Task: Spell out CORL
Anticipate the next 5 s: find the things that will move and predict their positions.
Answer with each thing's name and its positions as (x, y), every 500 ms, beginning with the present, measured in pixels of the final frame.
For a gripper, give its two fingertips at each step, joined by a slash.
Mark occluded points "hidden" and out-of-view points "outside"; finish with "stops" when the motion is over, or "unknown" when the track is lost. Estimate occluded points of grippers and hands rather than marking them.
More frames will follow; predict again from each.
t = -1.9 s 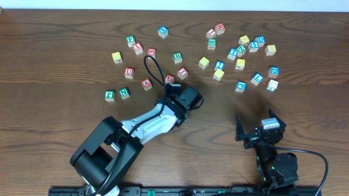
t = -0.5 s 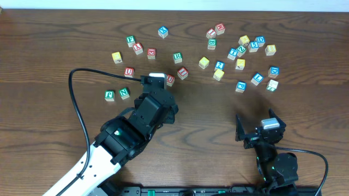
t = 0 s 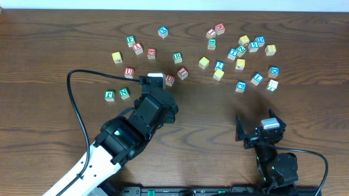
robot's left gripper: (159, 96)/(171, 96) (167, 66)/(182, 65) (173, 47)/(186, 42) (167, 49)/(179, 44) (166, 49)/(179, 46) (172, 53)/(185, 51) (174, 54)/(186, 52) (172, 53)/(184, 51) (172, 54)/(184, 51) stops

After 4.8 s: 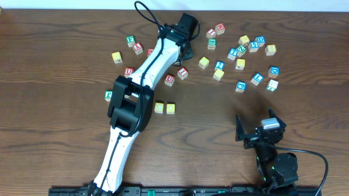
robot's left gripper: (171, 56)/(183, 53) (171, 56)/(183, 54) (171, 56)/(183, 54) (172, 58)/(183, 56) (172, 59)/(184, 56) (173, 57)/(184, 55) (174, 58)/(183, 56) (173, 57)/(182, 56) (173, 58)/(181, 57) (174, 58)/(180, 57) (168, 49)/(174, 48)

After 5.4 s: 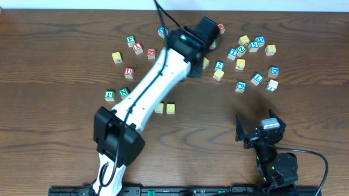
robot's left gripper: (178, 66)/(184, 68) (176, 88)/(182, 90) (175, 112)/(182, 112) (180, 115)/(186, 116) (178, 108)/(184, 108) (178, 107)/(184, 107) (178, 107)/(184, 107) (178, 108)/(184, 108) (178, 108)/(183, 109) (178, 109)/(184, 109) (177, 111)/(186, 112)

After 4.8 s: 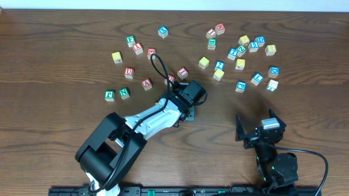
robot's left gripper: (177, 111)/(185, 111) (177, 111)/(186, 112) (176, 110)/(186, 111) (176, 102)/(187, 103) (161, 93)/(178, 95) (124, 94)/(144, 94) (86, 99)/(108, 93) (84, 103)/(109, 96) (93, 102)/(119, 99) (88, 102)/(121, 98) (88, 103)/(121, 99)
robot's right gripper: (238, 116)/(267, 110) (238, 116)/(267, 110) (238, 116)/(267, 110) (238, 116)/(267, 110) (238, 116)/(267, 110) (238, 116)/(267, 110) (238, 116)/(267, 110) (238, 113)/(268, 106) (243, 100)/(277, 89) (229, 75)/(260, 69) (237, 65)/(268, 68)

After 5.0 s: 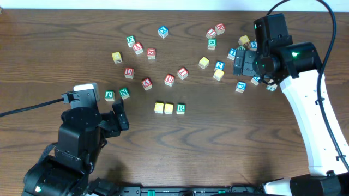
robot's right gripper: (238, 64)/(269, 68) (273, 63)/(302, 76) (263, 75)/(289, 85) (256, 66)/(280, 78) (266, 70)/(285, 86) (265, 79)/(282, 96) (257, 65)/(277, 80) (252, 69)/(271, 84) (244, 67)/(260, 83) (248, 68)/(261, 86) (252, 74)/(264, 92)

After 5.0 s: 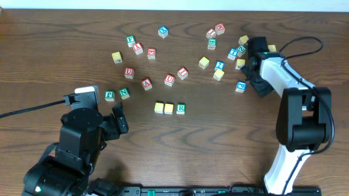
blue L letter block: hidden hidden (257, 79) (257, 79) (256, 80) (256, 80) (253, 64) (223, 60) hidden hidden hidden
robot's right gripper: (252, 73)/(264, 91) (252, 75)/(263, 92) (255, 71)/(265, 85) (254, 73)/(263, 86) (257, 77)/(260, 82) (257, 78)/(260, 82) (260, 62)/(264, 65) (224, 53)/(230, 54) (199, 68)/(206, 68) (194, 74)/(201, 74) (194, 73)/(201, 73)

